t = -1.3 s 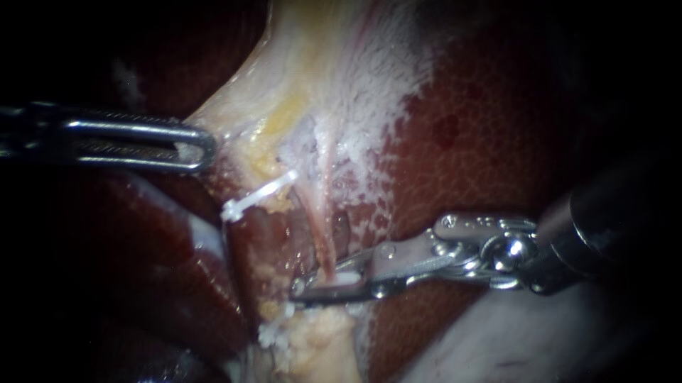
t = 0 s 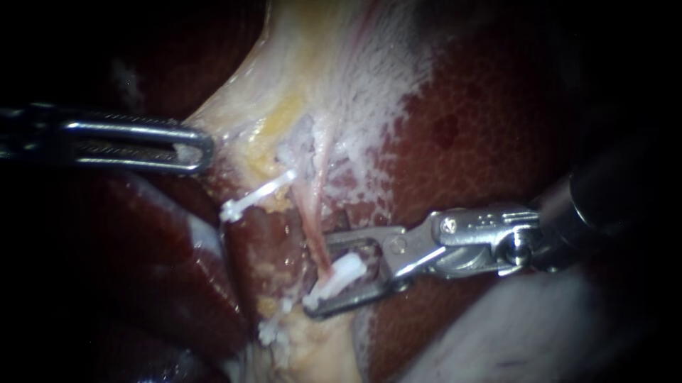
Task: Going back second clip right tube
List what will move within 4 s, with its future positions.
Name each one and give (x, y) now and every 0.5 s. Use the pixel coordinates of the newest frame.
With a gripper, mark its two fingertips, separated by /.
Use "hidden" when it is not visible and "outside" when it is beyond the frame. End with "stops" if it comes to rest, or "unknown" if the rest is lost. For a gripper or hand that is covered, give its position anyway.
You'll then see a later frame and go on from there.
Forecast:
white surgical clip: (336, 280) (325, 287) (322, 295) (316, 295) (316, 289) (319, 284) (320, 285) (326, 284) (332, 282)
left gripper: (213, 145)/(209, 159) (212, 142)/(208, 156) (202, 122)/(198, 135) (202, 116)/(198, 130) (203, 119)/(199, 133) (204, 123)/(200, 137) (206, 128)/(202, 141) (214, 139)/(209, 153) (248, 157)/(243, 170)
right gripper: (312, 246)/(307, 312) (301, 251)/(295, 319) (294, 260)/(291, 328) (286, 268)/(285, 332) (301, 260)/(304, 324) (327, 243)/(334, 309) (376, 204)/(379, 276) (404, 201)/(409, 275) (409, 203)/(414, 277)

